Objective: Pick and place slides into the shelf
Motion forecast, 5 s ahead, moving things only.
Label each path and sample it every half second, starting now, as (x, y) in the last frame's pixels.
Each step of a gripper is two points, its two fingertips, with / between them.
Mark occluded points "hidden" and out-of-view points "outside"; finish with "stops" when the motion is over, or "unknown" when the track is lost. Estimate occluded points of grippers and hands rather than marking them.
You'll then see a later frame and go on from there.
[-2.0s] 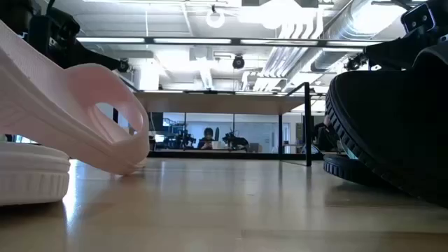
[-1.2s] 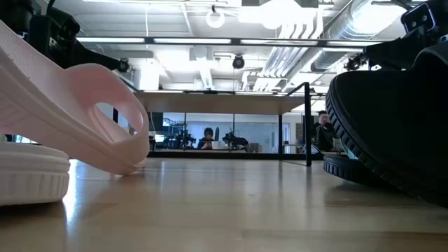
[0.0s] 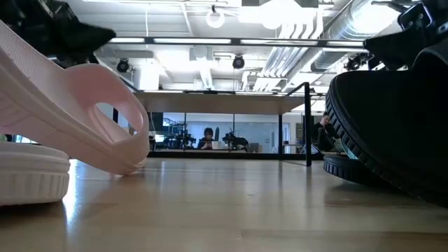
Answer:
teal slide sandal: (375, 146) (375, 146) (375, 146) (375, 146) (375, 146) (375, 146) (375, 146) (375, 146) (355, 88) (334, 31) (265, 3)
robot's left gripper: (113, 29)/(113, 29) outside outside outside outside outside (96, 5)/(95, 4) (96, 5)/(96, 5) (98, 7)/(98, 6) stops
robot's right gripper: (364, 42)/(364, 42) (365, 23)/(365, 23) outside (364, 41)/(356, 49) (372, 72)/(363, 75) (383, 102)/(369, 98) (378, 125)/(365, 118) (364, 121)/(356, 117) (351, 96)/(351, 95) (327, 16)/(327, 16) outside

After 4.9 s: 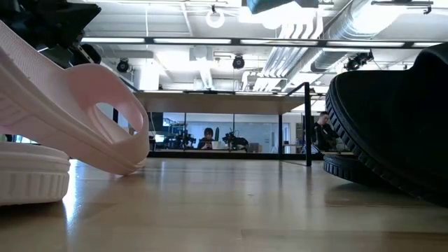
teal slide sandal: (273, 1) (235, 11) (209, 48) (208, 65) (207, 83) stops
robot's right gripper: outside outside (218, 37)/(218, 37) (223, 58)/(223, 58) (220, 75)/(220, 75) (219, 76)/(219, 76) (217, 78)/(221, 75) (224, 60)/(228, 56) (304, 28)/(303, 31) (390, 62)/(391, 61) (420, 106)/(423, 101)

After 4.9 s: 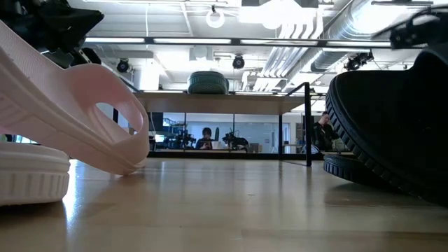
robot's left gripper: (101, 14)/(101, 14) (103, 16)/(103, 16) (103, 16)/(103, 16) (103, 19)/(103, 19) (103, 19)/(103, 19) (103, 19)/(103, 19) (103, 20)/(103, 20) (104, 22)/(103, 22) (104, 26)/(104, 25) (105, 36)/(105, 36) (105, 37)/(105, 37)
robot's right gripper: (422, 108)/(424, 104) (431, 109)/(439, 104) (420, 115)/(430, 110) (419, 125)/(428, 119) (408, 123)/(417, 118) (394, 125)/(402, 120) (370, 129)/(375, 124) (369, 126)/(369, 121) (368, 129)/(364, 120) (376, 135)/(374, 123) (376, 147)/(374, 134)

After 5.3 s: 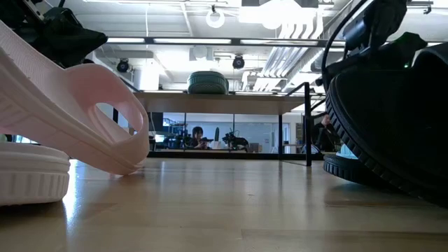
teal slide sandal: (389, 147) (400, 113) (411, 78) (364, 29) (262, 6) (254, 40) (257, 77) (252, 81) (251, 83) stops
robot's left gripper: (105, 37)/(105, 37) (105, 37)/(105, 37) (105, 38)/(105, 38) (105, 39)/(105, 39) (106, 40)/(106, 40) (108, 46)/(108, 46) stops
robot's right gripper: (375, 150)/(374, 139) (372, 140)/(372, 140) (375, 94)/(375, 94) (338, 26)/(338, 26) outside (251, 34)/(251, 34) (259, 69)/(259, 69) (254, 80)/(254, 80) (252, 83)/(252, 83) (249, 86)/(252, 84) (253, 86)/(257, 81)

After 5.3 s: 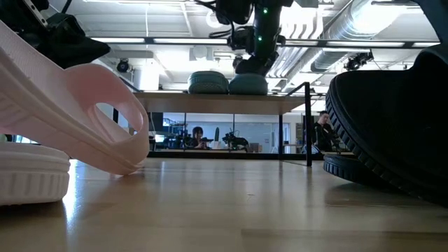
black slide sandal: (406, 126) (406, 126) (406, 126) (406, 126) (406, 126) (406, 126) (406, 126) (405, 129) (403, 125) (385, 76) (314, 4)
robot's left gripper: (108, 48)/(108, 47) (108, 48)/(108, 47) (108, 48)/(108, 47) (108, 47)/(108, 47) (108, 47)/(108, 46) (106, 45)/(105, 45) (106, 45)/(105, 45) (106, 45)/(106, 45) (106, 45)/(106, 45) (100, 36)/(100, 36) outside
robot's right gripper: (256, 84)/(260, 80) (255, 80)/(258, 75) (281, 40)/(284, 42) outside outside outside outside outside outside outside outside

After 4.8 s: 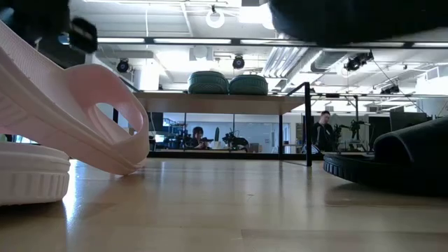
black slide sandal: (363, 8) (261, 0) (235, 0) (211, 0) (195, 0) (191, 1) (179, 1) (148, 0) hidden hidden hidden
robot's left gripper: outside outside (144, 13)/outside (160, 7)/outside (165, 8)/outside (164, 7)/(161, 2) (164, 11)/(162, 7) outside outside outside outside

